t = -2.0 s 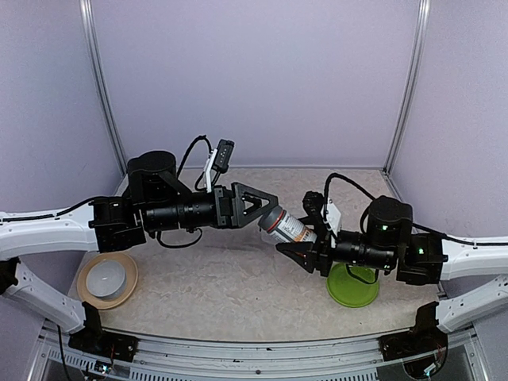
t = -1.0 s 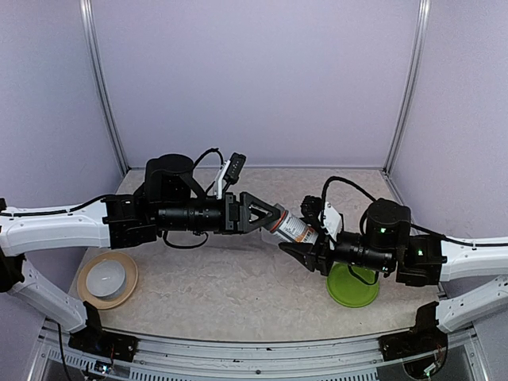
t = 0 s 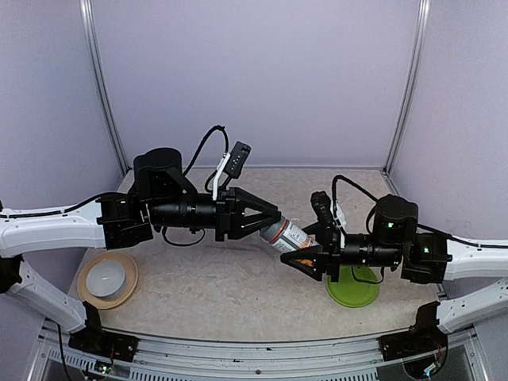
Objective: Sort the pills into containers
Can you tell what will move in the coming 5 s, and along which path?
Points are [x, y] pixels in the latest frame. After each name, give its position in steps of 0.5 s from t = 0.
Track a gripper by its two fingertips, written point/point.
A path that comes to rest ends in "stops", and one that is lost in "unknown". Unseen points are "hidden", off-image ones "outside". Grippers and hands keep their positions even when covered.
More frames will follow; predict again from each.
pill bottle with grey cap: [291, 240] [297, 237] [297, 238] [296, 240] [297, 241] [299, 238] [301, 236] [300, 237] [299, 237] [290, 239] [265, 235]
robot's left gripper: [277, 212]/[280, 217] [275, 211]/[282, 219] [275, 219]/[286, 221] [276, 220]/[283, 221] [279, 223]/[286, 226] [280, 222]/[285, 229] [283, 228]/[287, 236] [283, 223]/[286, 227] [283, 222]/[286, 226] [276, 226]/[282, 230] [250, 224]/[262, 228]
robot's right gripper: [282, 256]/[288, 239] [288, 253]/[292, 236] [286, 253]/[293, 235] [285, 253]/[292, 236] [287, 258]/[290, 244] [289, 260]/[288, 249] [292, 254]/[291, 241] [291, 254]/[291, 241] [291, 253]/[292, 239] [288, 256]/[295, 231] [295, 246]/[312, 224]

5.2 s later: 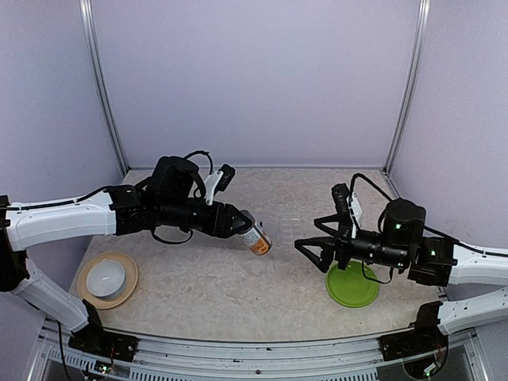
pill bottle with grey cap: [254, 233] [234, 228] [219, 220] [213, 214] [213, 210] [214, 209] [214, 209] [214, 209] [215, 209] hidden hidden
robot's left gripper: [236, 220]/[250, 224] [211, 214]/[227, 217] [202, 210]/[218, 213] [201, 199]/[217, 202] [202, 197]/[218, 199] [203, 197]/[218, 200] [202, 197]/[220, 201] [200, 197]/[223, 201] [216, 193]/[245, 197] [237, 218]/[263, 218] [235, 227]/[259, 221]
robot's right gripper: [296, 244]/[315, 223] [295, 243]/[315, 224] [295, 243]/[316, 224] [295, 246]/[317, 228] [296, 250]/[317, 232] [296, 252]/[317, 234] [296, 253]/[317, 235] [294, 254]/[316, 236] [301, 245]/[325, 234] [307, 234]/[327, 236] [295, 227]/[313, 232]

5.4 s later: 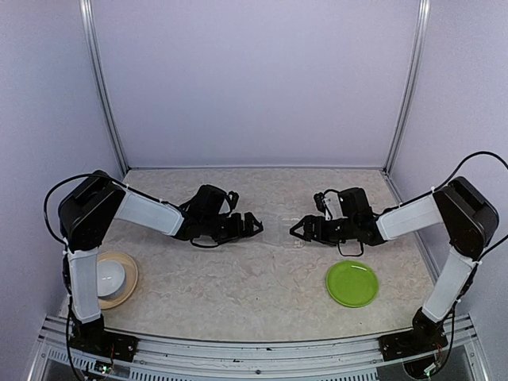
robot's left gripper: [239, 235]/[261, 229] [248, 231]/[268, 224] [256, 229]/[274, 220] [261, 226]/[277, 218] [269, 227]/[285, 220] [271, 226]/[287, 219] [265, 224]/[284, 217] [268, 226]/[287, 221] [274, 224]/[293, 220] stops
robot's right gripper: [292, 231]/[310, 236] [289, 231]/[307, 235] [287, 231]/[304, 235] [286, 231]/[303, 235] [285, 231]/[302, 235] stops

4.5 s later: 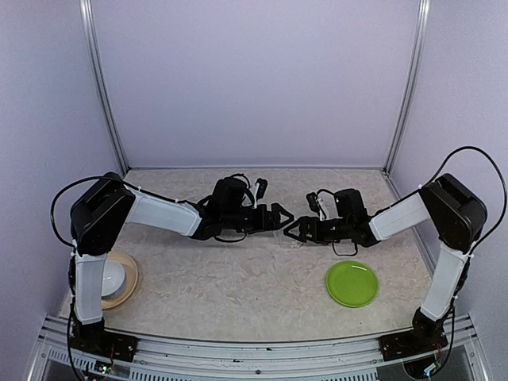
robot's left gripper: [272, 223]/[292, 219] [273, 222]/[294, 218] [276, 221]/[296, 217] [278, 221]/[298, 216] [281, 221]/[301, 215] [283, 225]/[303, 220] [285, 227]/[305, 222] [286, 229]/[306, 224] [286, 231]/[307, 227] [289, 234]/[310, 231] [292, 232]/[312, 229]
robot's right gripper: [284, 232]/[301, 235] [282, 231]/[298, 235] [281, 232]/[298, 236] [280, 233]/[296, 236] [280, 233]/[296, 237] [282, 238]/[298, 242] [285, 239]/[299, 244] [290, 239]/[303, 246] [300, 235]/[312, 245] [301, 232]/[312, 245] [299, 228]/[308, 241]

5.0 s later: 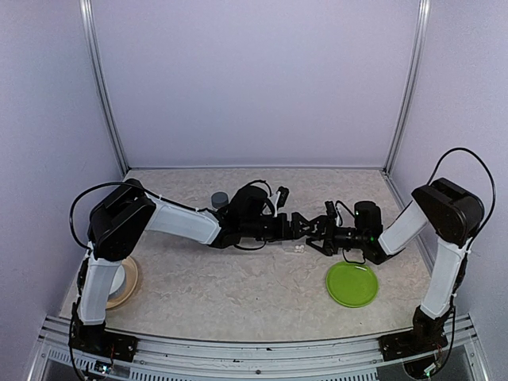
robot's left gripper: [293, 232]/[313, 229] [296, 234]/[316, 230] [298, 234]/[318, 231] [298, 239]/[319, 236] stops
robot's right gripper: [299, 228]/[307, 241] [300, 229]/[309, 243] [306, 229]/[320, 242] [318, 225]/[334, 238] [319, 213]/[327, 220] [305, 213]/[310, 219] [296, 215]/[302, 221] [298, 222]/[304, 227] stops

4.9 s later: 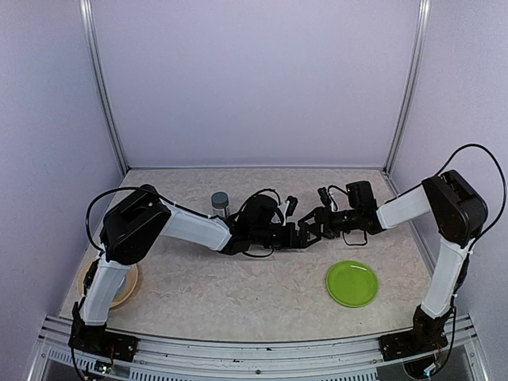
robot's left gripper: [299, 241]/[320, 239] [298, 241]/[319, 239] [298, 240]/[319, 239] [295, 239]/[317, 237] [289, 235]/[312, 233] [281, 235]/[305, 233] [279, 238]/[298, 237] [276, 235]/[290, 234] [279, 235]/[289, 234] stops
robot's right gripper: [299, 224]/[307, 230] [302, 224]/[312, 228] [302, 226]/[312, 230] [302, 229]/[311, 233] [301, 232]/[310, 236] stops

